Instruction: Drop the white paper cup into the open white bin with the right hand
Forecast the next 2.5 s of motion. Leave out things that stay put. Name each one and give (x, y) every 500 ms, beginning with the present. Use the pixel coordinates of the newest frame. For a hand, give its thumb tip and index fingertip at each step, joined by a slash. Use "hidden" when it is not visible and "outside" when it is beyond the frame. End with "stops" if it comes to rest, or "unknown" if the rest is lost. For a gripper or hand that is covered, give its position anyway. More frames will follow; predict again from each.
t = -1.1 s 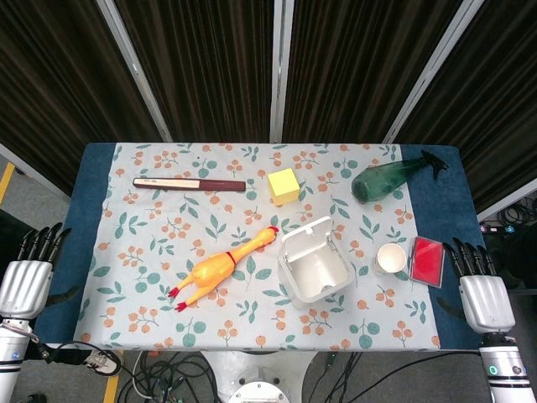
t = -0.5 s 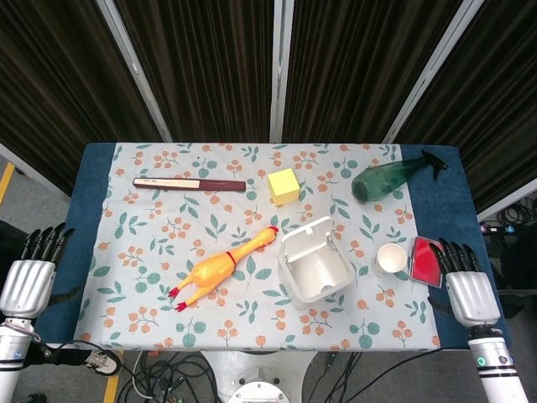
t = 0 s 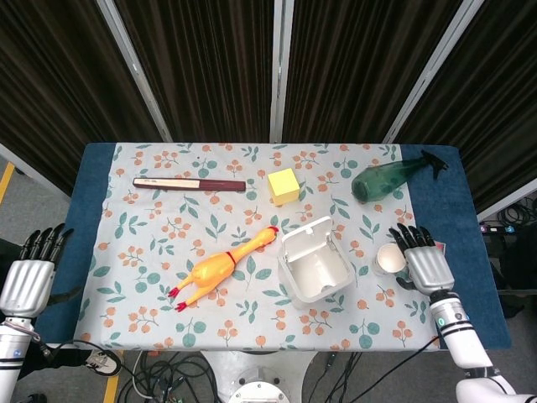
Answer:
white paper cup: (389, 259) (388, 259) (381, 259) (371, 258) (338, 270) (317, 265)
right robot hand: (396, 279)/(389, 228) (386, 275)/(376, 232) (380, 273)/(369, 237) (373, 273)/(361, 241) (345, 287)/(320, 247) (349, 286)/(327, 236)

